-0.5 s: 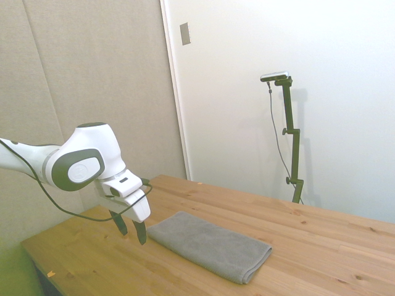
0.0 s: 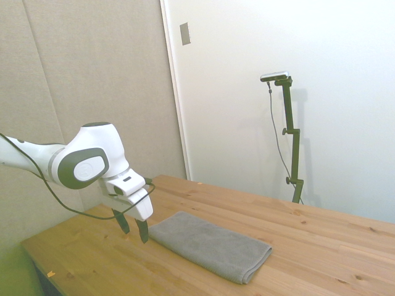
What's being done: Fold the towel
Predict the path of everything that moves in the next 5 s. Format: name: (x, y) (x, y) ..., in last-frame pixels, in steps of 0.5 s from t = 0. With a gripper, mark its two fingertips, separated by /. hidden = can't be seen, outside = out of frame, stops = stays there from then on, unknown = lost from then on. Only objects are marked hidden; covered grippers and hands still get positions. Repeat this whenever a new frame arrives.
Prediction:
gripper: (145, 239)/(129, 231) (155, 209)/(143, 207) (160, 213)/(149, 213) (163, 218)/(153, 219) (164, 219)/(154, 220) (168, 222)/(158, 222) (171, 226)/(161, 225) (175, 227)/(164, 226) (176, 228)/(170, 227) (175, 223)/(173, 223) (184, 207)/(184, 207)

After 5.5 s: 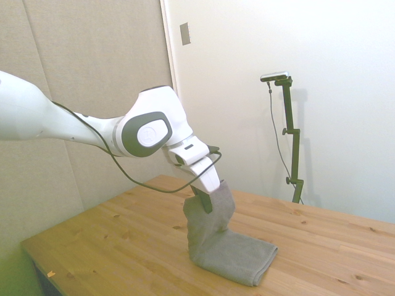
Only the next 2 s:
gray towel: (225, 240) (237, 250) (246, 255) (246, 258) (247, 260)
gripper: (209, 210)/(209, 210) (227, 219)/(227, 219) (248, 232)/(248, 232) (252, 237)/(247, 234) (255, 238)/(241, 226)

